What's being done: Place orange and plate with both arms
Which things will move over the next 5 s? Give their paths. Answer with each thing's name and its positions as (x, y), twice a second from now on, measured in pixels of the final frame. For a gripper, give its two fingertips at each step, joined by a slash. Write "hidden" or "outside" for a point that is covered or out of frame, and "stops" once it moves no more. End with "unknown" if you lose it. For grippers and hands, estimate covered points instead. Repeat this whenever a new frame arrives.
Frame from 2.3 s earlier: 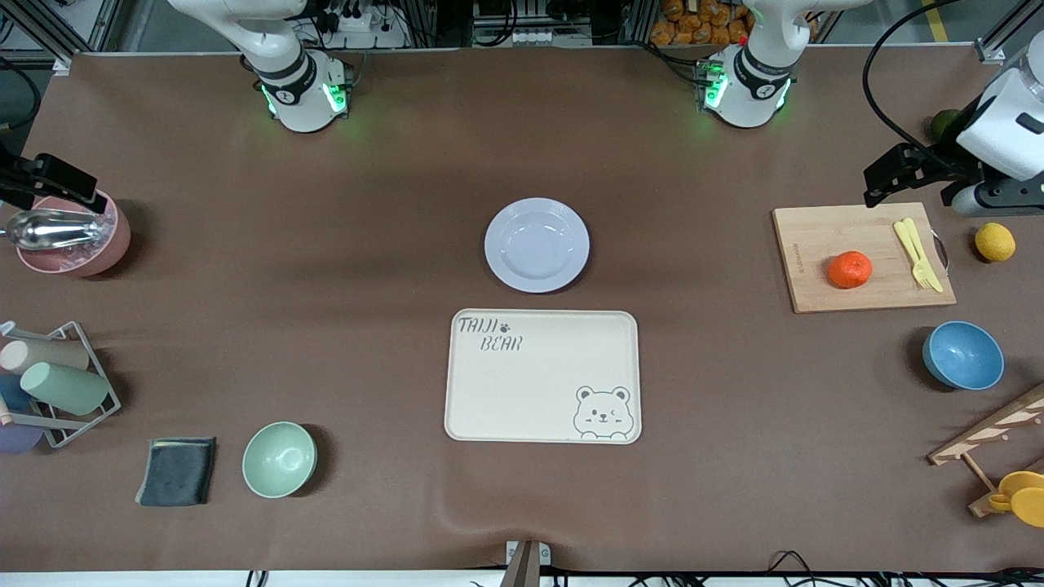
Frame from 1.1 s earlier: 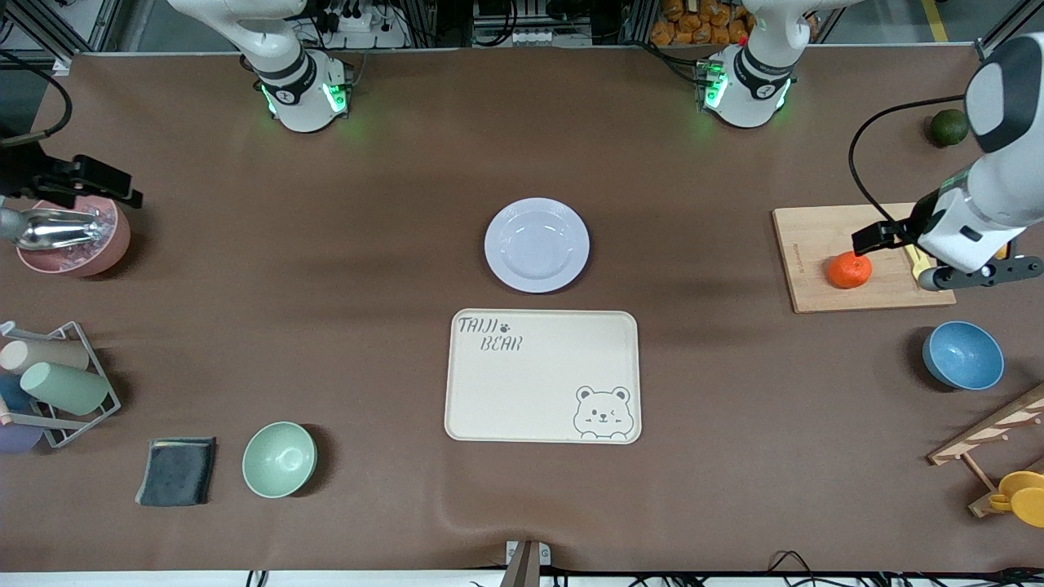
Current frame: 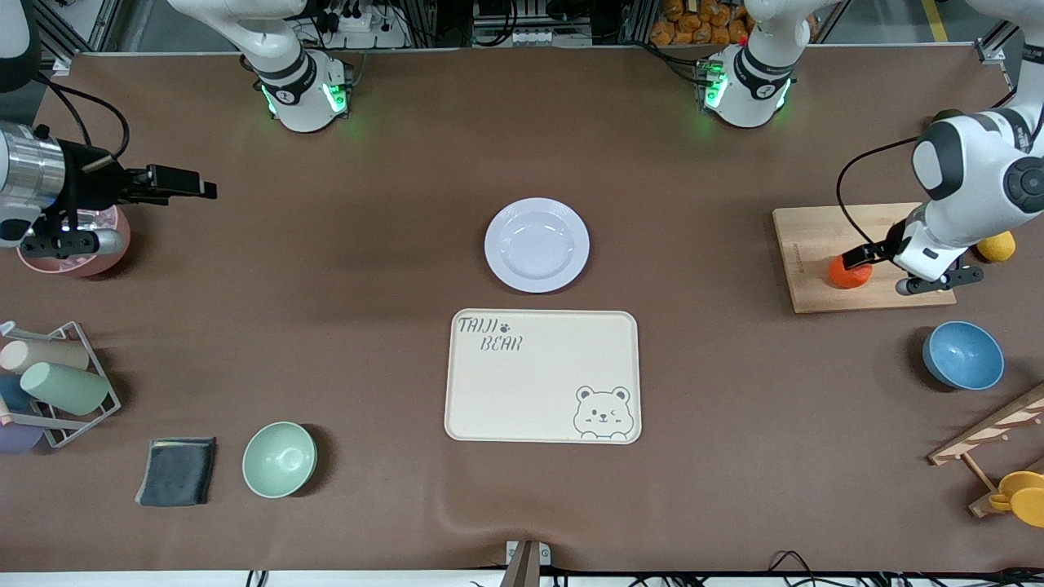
orange: (848, 269) (848, 269) (848, 269) (848, 269) (786, 281) (737, 290) hidden hidden hidden hidden (535, 240)
robot's left gripper: (849, 265)/(892, 256) (836, 271)/(877, 263) (831, 274)/(871, 266) (833, 275)/(861, 269) (809, 290)/(843, 291) (690, 277)/(726, 278) (575, 229)/(608, 229) (538, 231)/(569, 227) (521, 239)/(550, 233) (512, 250)/(551, 241) (553, 304)/(598, 289)
robot's right gripper: (169, 197)/(214, 191) (187, 202)/(229, 196) (223, 205)/(262, 198) (248, 215)/(283, 204) (265, 222)/(300, 210) (277, 225)/(312, 213) (288, 228)/(322, 217) (333, 227)/(365, 215) (358, 233)/(390, 221) (372, 239)/(400, 226) (397, 250)/(420, 238)

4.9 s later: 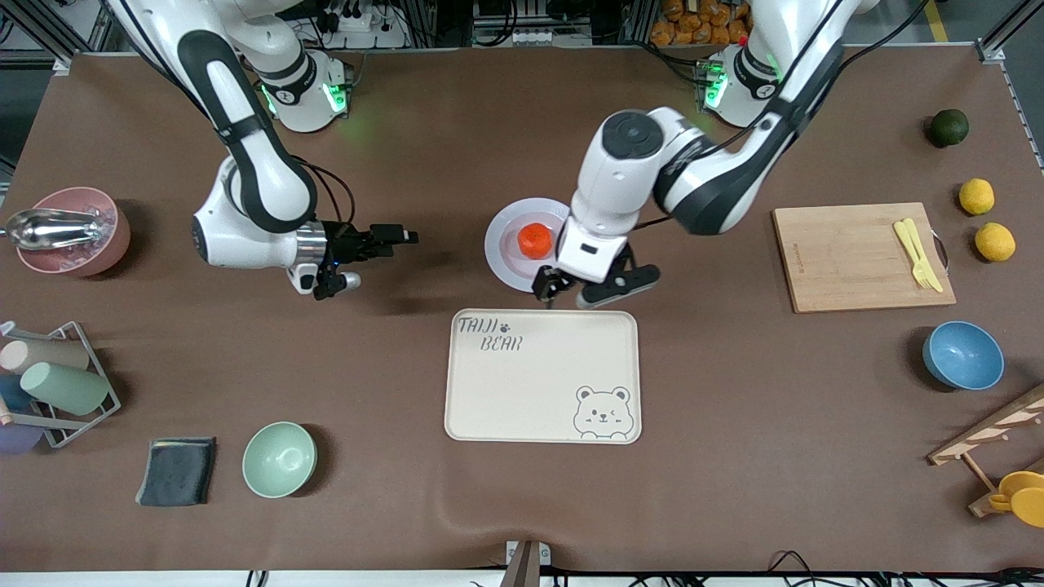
orange: (535, 240) (535, 240) (535, 240) (537, 242) (547, 258) (557, 273) (558, 305) (556, 342) (556, 363) (546, 370) (546, 370)
white round plate: (537, 245) (537, 245) (537, 245) (538, 247) (547, 263) (556, 280) (556, 312) (553, 350) (554, 371) (546, 377) (546, 377)
robot's left gripper: (546, 301)/(590, 286) (601, 310)/(651, 294) (704, 292)/(762, 282) (825, 256)/(892, 253) (887, 218)/(956, 214) (887, 214)/(955, 209) (876, 210)/(943, 206) (877, 205)/(945, 201) (883, 193)/(952, 189) stops
robot's right gripper: (392, 249)/(415, 237) (452, 240)/(477, 229) (477, 233)/(502, 226) (500, 234)/(517, 231) (513, 238)/(515, 238) (522, 260)/(525, 259) (522, 314)/(524, 314) (520, 342)/(522, 343) (521, 349)/(525, 350) (487, 361)/(512, 365) (402, 359)/(436, 353)

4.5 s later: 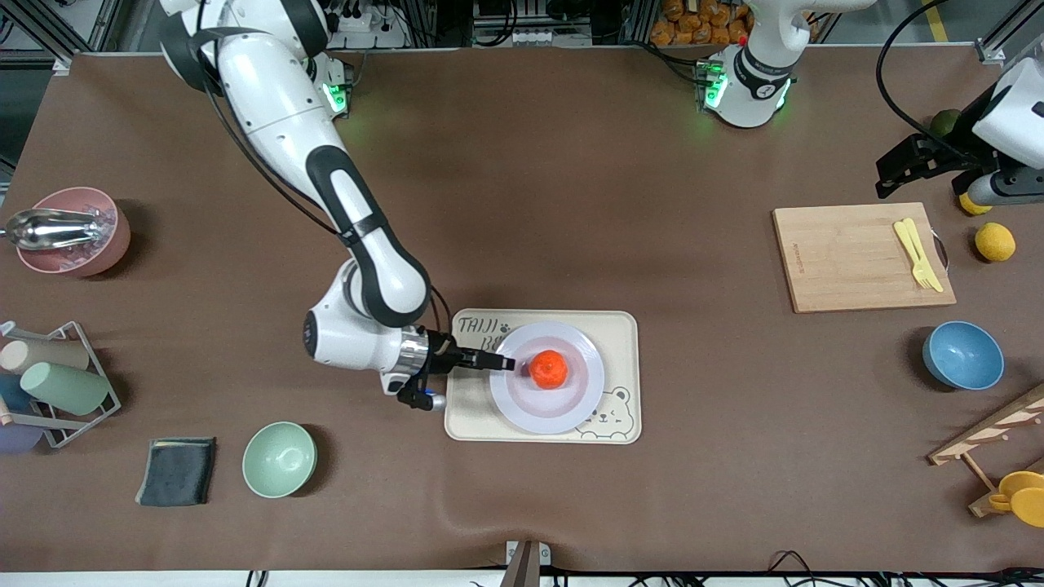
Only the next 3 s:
robot's right gripper: (489, 361)/(513, 365) (404, 359)/(438, 353) (268, 337)/(312, 319) (96, 268)/(157, 254) (57, 203)/(118, 209) (33, 196)/(101, 202) (19, 201)/(91, 200)

